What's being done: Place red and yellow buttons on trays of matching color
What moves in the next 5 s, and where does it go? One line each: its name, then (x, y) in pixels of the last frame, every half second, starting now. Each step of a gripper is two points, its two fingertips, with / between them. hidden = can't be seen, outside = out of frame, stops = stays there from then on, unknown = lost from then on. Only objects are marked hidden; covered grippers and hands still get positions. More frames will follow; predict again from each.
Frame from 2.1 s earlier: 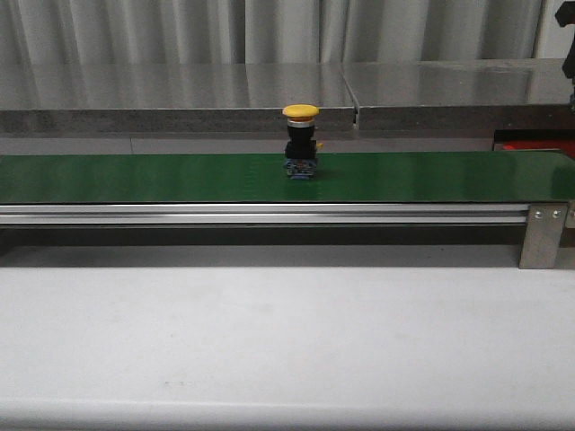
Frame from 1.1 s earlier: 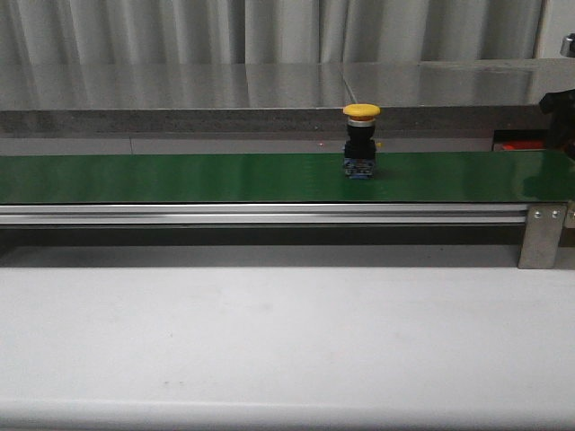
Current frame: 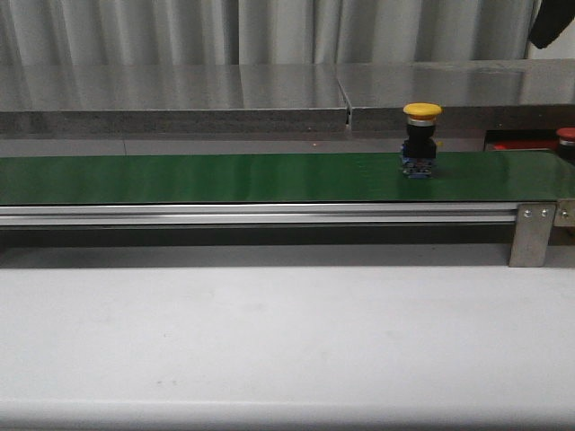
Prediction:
yellow push button: (420, 141) (450, 140) (484, 140) (509, 140) hidden hidden hidden hidden hidden hidden hidden
robot's right gripper: (541, 34)/outside (534, 97)/(573, 100) (480, 110)/(519, 107) (476, 134)/(498, 133) outside outside outside outside outside outside outside

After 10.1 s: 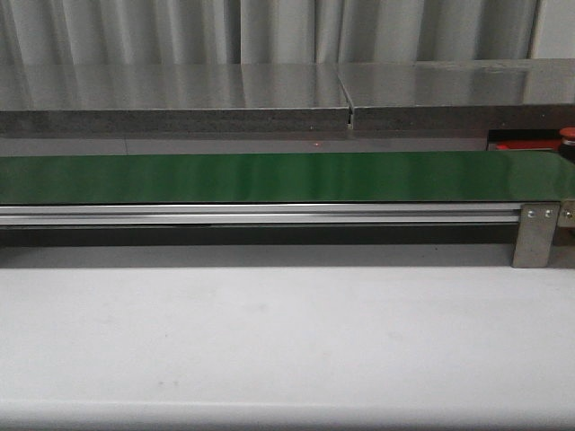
red push button: hidden hidden hidden hidden hidden hidden hidden (7, 147) (23, 147) (50, 146) (78, 145)

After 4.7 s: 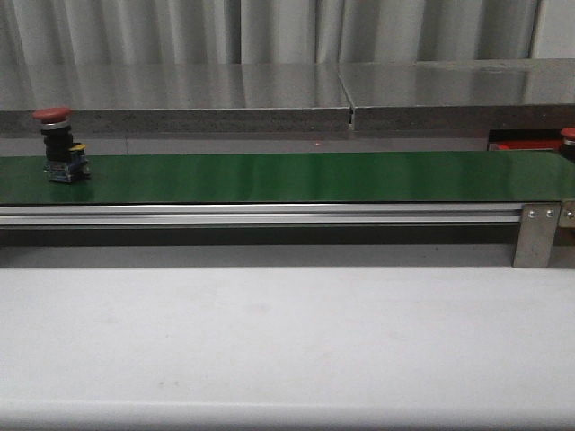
red push button: (61, 145) (90, 145) (119, 145) (154, 145) (188, 145) (221, 145) (249, 144) (278, 144) (309, 143) (342, 143) (373, 143)
yellow push button: hidden hidden hidden hidden hidden hidden hidden hidden hidden (5, 153) (22, 145)

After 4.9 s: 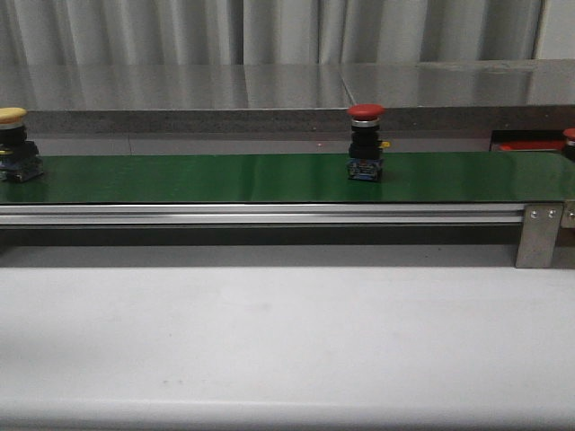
red push button: (367, 143) (397, 143) (429, 142) (458, 142) (491, 141) (520, 136) (532, 119) hidden hidden hidden hidden
yellow push button: (16, 145) (43, 145) (72, 145) (100, 145) (130, 144) (161, 144) (191, 143) (221, 143) (252, 143) (284, 142) (314, 142)
robot's right gripper: outside outside outside outside (525, 88)/outside (492, 126)/(531, 130) (524, 81)/(550, 85) outside outside outside outside

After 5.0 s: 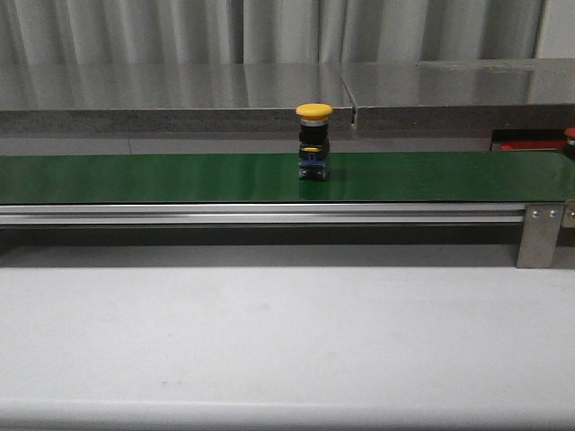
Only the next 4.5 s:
yellow push button: (314, 142) (346, 142) (377, 142) (411, 141) (445, 141) (473, 140) (487, 139) hidden hidden hidden
robot's right gripper: outside outside outside (549, 34)/outside (478, 101)/(521, 102) (453, 115)/(493, 115) (468, 115)/(492, 117) outside outside outside

